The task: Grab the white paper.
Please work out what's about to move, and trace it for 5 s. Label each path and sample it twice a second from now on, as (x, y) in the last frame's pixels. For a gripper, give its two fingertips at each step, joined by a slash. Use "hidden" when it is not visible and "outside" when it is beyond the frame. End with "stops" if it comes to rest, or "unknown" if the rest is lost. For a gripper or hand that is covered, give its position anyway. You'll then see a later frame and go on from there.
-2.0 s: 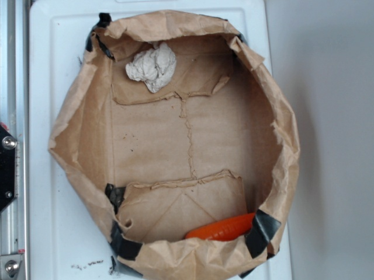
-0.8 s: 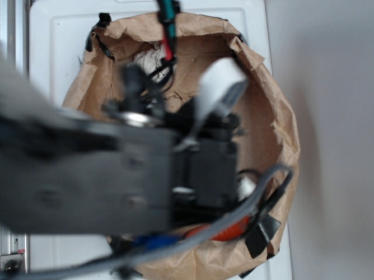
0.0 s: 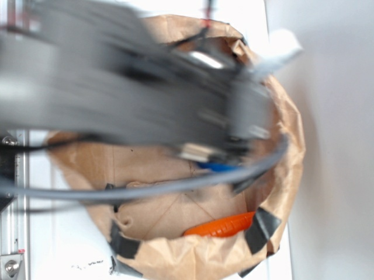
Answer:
black robot gripper: (245, 157)/(196, 93) (179, 171)/(127, 103) (181, 159)/(131, 90) (208, 131)/(146, 83) (215, 125)/(152, 82) (225, 120)/(170, 77) (225, 111)/(172, 67) (225, 104)/(172, 60) (219, 102)/(167, 58) (203, 102)/(149, 61) (192, 98)/(137, 62)

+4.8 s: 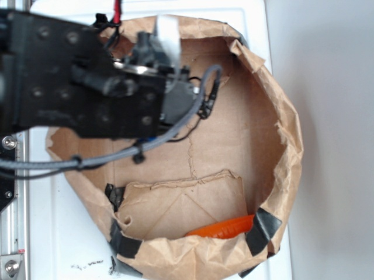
crumpled white paper: hidden hidden hidden hidden hidden hidden hidden (174, 73) (172, 66) (167, 62) hidden
black robot gripper: (190, 102)/(134, 64) (196, 92)/(142, 59) (200, 87)/(145, 56) (195, 82)/(142, 53) (187, 82)/(146, 56) (184, 81)/(149, 58) (185, 80)/(150, 58) (185, 78)/(153, 57) (179, 75)/(146, 52) (182, 73)/(127, 39) (191, 83)/(134, 44)

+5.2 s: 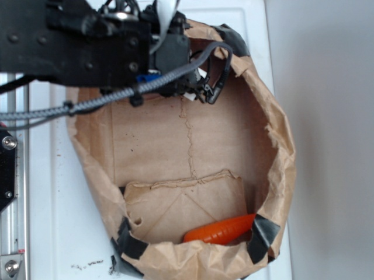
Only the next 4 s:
crumpled white paper: hidden hidden hidden hidden (182, 54) (186, 54) (178, 66) hidden hidden
black robot gripper: (194, 86)/(137, 47) (204, 84)/(149, 49) (210, 82)/(155, 48) (216, 75)/(163, 48) (213, 79)/(164, 52) (206, 76)/(171, 55) (198, 90)/(165, 65) (187, 107)/(156, 76) (165, 124)/(134, 87)

